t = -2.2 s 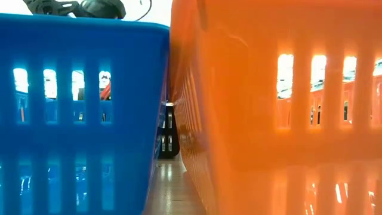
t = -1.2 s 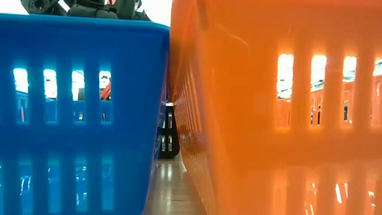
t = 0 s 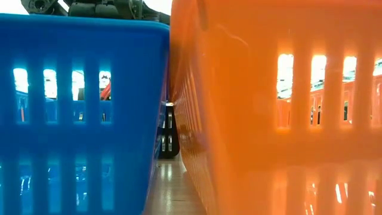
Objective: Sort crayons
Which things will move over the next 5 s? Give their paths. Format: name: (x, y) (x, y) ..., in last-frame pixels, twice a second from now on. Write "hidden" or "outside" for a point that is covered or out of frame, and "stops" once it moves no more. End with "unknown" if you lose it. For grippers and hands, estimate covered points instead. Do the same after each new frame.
thick brownish crayon: hidden hidden hidden hidden hidden hidden hidden hidden (329, 134) (297, 207) (297, 207)

